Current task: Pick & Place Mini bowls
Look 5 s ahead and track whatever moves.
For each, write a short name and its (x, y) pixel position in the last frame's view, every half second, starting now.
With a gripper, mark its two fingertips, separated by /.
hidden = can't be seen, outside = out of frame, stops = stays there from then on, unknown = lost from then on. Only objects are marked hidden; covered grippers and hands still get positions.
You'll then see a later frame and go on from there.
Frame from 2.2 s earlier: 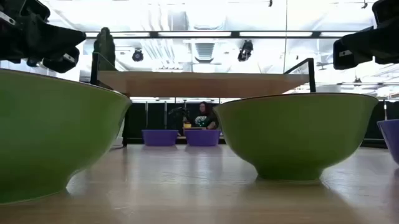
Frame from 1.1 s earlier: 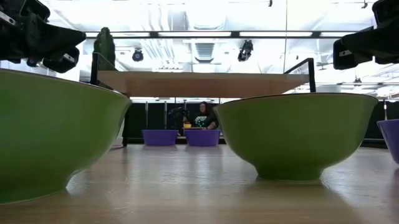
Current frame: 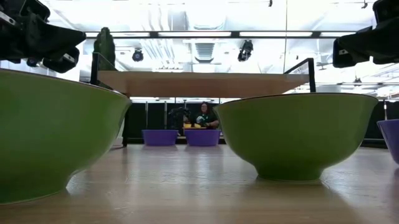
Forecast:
robot's left gripper: (83, 39)/(83, 39) (83, 39)/(83, 39) (83, 40)/(83, 39) (83, 40)/(83, 40) (83, 40)/(83, 39) (83, 39)/(83, 39) (86, 36)/(86, 36) (85, 13)/(85, 13) outside outside (154, 21)/(161, 17)
robot's right gripper: (340, 41)/(340, 41) (340, 39)/(340, 39) (340, 11)/(340, 11) (341, 5)/(341, 5) outside outside outside (289, 11)/(289, 11) (279, 6)/(279, 6) (275, 6)/(275, 6) (279, 2)/(279, 2)

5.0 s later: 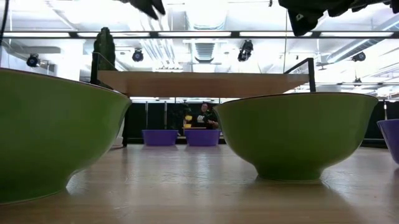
robot's left gripper: (154, 21)/(161, 17) (165, 56)/(172, 53) (169, 86)/(177, 84) (164, 100)/(172, 99) (164, 114)/(172, 113) (162, 122)/(170, 121) (164, 126)/(172, 125) (169, 126)/(178, 124) (170, 129)/(179, 127) (167, 133)/(176, 132) (170, 133)/(170, 133)
robot's right gripper: (279, 2)/(279, 2) (281, 11)/(281, 11) (283, 15)/(283, 15) (286, 20)/(286, 20) (286, 19)/(286, 19) (286, 19)/(286, 19) (286, 19)/(286, 19) (287, 22)/(287, 22) stops

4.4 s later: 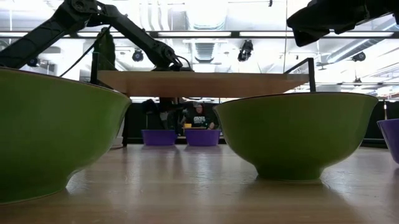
purple mini bowl: (160, 138) (159, 134) (158, 130) (158, 126) (171, 104) (184, 82) (188, 65) (180, 56) (172, 47) (147, 52) (146, 62)
robot's left gripper: (167, 134)/(176, 132) (171, 133)/(171, 133) (169, 128)/(169, 128) (171, 118)/(171, 118) (175, 97)/(175, 97) (186, 71)/(186, 71) (200, 54)/(200, 54) (189, 37)/(189, 37) (178, 23)/(178, 23) (147, 39)/(147, 39) (153, 49)/(153, 49)
robot's right gripper: (288, 23)/(288, 23) (288, 24)/(288, 24) (288, 24)/(288, 24) (288, 24)/(287, 24) (287, 24)/(287, 24) (287, 23)/(287, 23) (301, 10)/(301, 10) (302, 10)/(302, 10) (302, 11)/(302, 11) (300, 24)/(300, 24) (298, 19)/(298, 19)

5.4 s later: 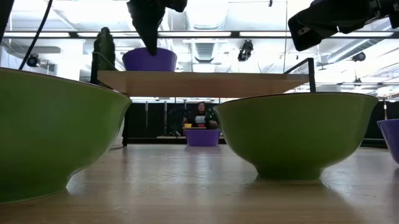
robot's left gripper: (153, 50)/(153, 50) (153, 48)/(154, 46) (173, 16)/(175, 11) outside outside outside outside outside outside outside outside
robot's right gripper: (298, 19)/(298, 19) (298, 19)/(298, 19) (292, 1)/(292, 1) (257, 3)/(256, 4) outside/(240, 0) (222, 24)/(224, 28) (212, 58)/(215, 61) (215, 94)/(219, 97) (214, 103)/(219, 106) (213, 110)/(218, 112) (216, 118)/(220, 121)

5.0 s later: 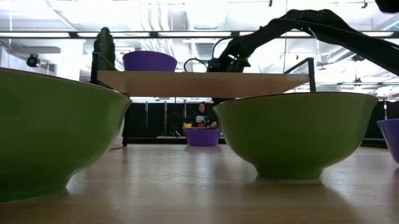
purple mini bowl: (203, 138) (203, 138) (203, 138) (204, 137) (205, 137) (203, 124) (203, 101) (204, 73) (211, 22) (224, 1) (214, 0)
robot's right gripper: (216, 118)/(220, 120) (216, 124)/(221, 127) (214, 125)/(219, 127) (217, 130)/(222, 132) (218, 132)/(220, 133) (215, 123)/(215, 123) (212, 96)/(212, 96) (214, 73)/(214, 73) (218, 33)/(218, 33) outside (208, 17)/(208, 17)

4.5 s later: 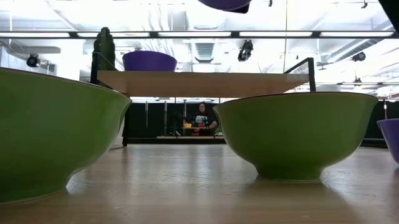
purple mini bowl: (224, 0) (213, 0) (202, 1) (190, 1) (183, 1) (176, 0) (143, 16) (150, 2) (156, 27) (153, 42) (152, 49)
robot's left gripper: outside outside outside outside outside outside outside outside (151, 13)/(151, 13) (152, 34)/(152, 34) (148, 37)/(148, 37)
robot's right gripper: outside (207, 15)/(207, 15) (196, 22)/(196, 22) (191, 22)/(191, 22) (184, 10)/(184, 10) (166, 15)/(166, 18) outside outside outside outside outside

